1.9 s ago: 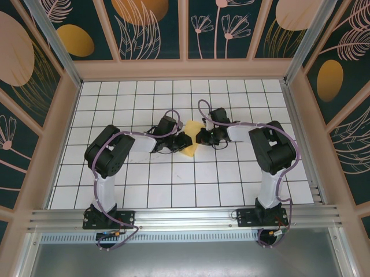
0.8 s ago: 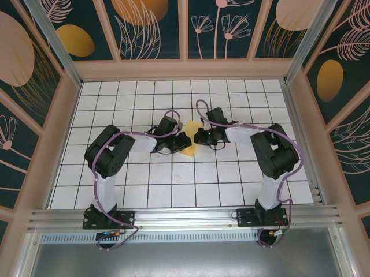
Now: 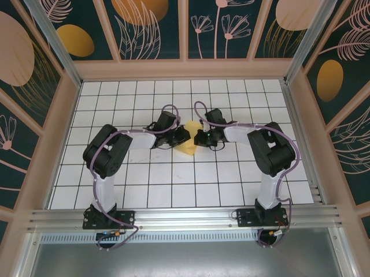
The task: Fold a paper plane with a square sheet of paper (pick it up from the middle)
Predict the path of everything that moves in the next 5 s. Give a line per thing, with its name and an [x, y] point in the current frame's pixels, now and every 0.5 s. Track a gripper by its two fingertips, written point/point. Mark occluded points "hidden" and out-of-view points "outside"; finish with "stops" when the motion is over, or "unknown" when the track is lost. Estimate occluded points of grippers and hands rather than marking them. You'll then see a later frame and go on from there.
robot's right gripper: [196, 143]/[196, 143] [196, 143]/[196, 143] [191, 141]/[191, 141] [188, 149]/[188, 149] [190, 155]/[191, 155] [190, 155]/[191, 155] [190, 156]/[191, 156] [190, 156]/[191, 156] [191, 150]/[191, 150] [191, 154]/[191, 154] [191, 154]/[191, 154]

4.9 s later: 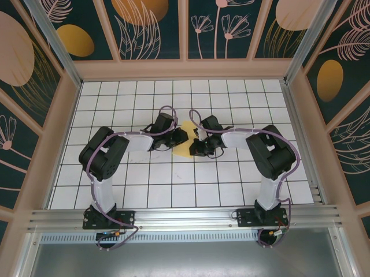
robot's left gripper: [185, 139]/[187, 138] [183, 141]/[184, 141] [179, 136]/[180, 136] [172, 126]/[174, 125] [181, 136]/[183, 136] stops

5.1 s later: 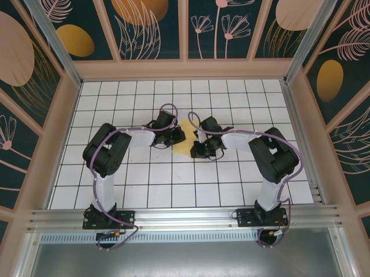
yellow folded paper: [186, 137] [185, 137] [185, 137] [185, 136] [187, 138] [187, 137] [186, 136] [173, 114] [153, 104] [161, 117] [169, 119]
robot's left gripper: [182, 138]/[183, 138] [181, 132]/[186, 130] [179, 134]/[183, 132] [178, 138]/[183, 135] [181, 140]/[185, 137] [183, 139]/[185, 137] [183, 137]/[184, 137] [168, 114]/[168, 114] [157, 106]/[157, 106] [169, 121]/[169, 121] [176, 128]/[177, 128]
robot's right gripper: [192, 156]/[193, 156] [197, 134]/[203, 135] [188, 137]/[195, 139] [192, 138]/[193, 139] [193, 140]/[194, 141] [193, 141]/[194, 141] [196, 134]/[200, 135] [216, 120]/[228, 125] [228, 120]/[239, 128] [233, 119]/[244, 128] [233, 119]/[245, 128]

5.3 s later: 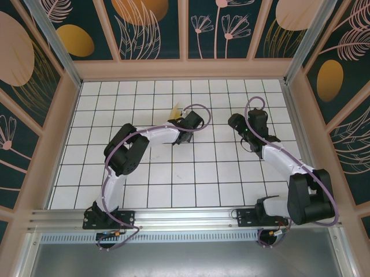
yellow folded paper: [174, 119] [173, 125] [176, 125] [178, 125] [180, 127] [181, 130] stops
robot's left gripper: [177, 129]/[181, 131] [191, 114]/[201, 116] [165, 120]/[172, 117] [164, 121]/[171, 118] [167, 122]/[173, 119] [175, 124]/[179, 122] [173, 130]/[177, 128] stops
robot's right gripper: [233, 119]/[244, 128] [226, 122]/[237, 130] [191, 126]/[202, 132] [181, 132]/[188, 138] [182, 137]/[182, 137] [192, 144]/[192, 144] [190, 143]/[192, 144] [191, 146]/[192, 146] [186, 140]/[186, 140] [181, 137]/[181, 137] [180, 137]/[180, 137]

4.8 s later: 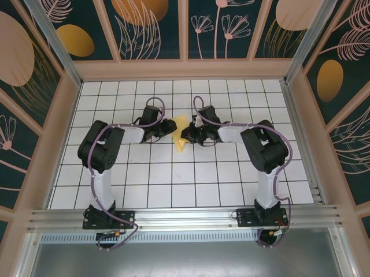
robot's left gripper: [172, 129]/[175, 127] [172, 128]/[174, 127] [172, 128]/[174, 127] [172, 128]/[174, 127] [172, 128]/[174, 127] [172, 128]/[174, 127] [172, 128]/[174, 127] [172, 128]/[174, 127] [163, 121]/[167, 119] [163, 127]/[165, 126] [173, 130]/[174, 130]

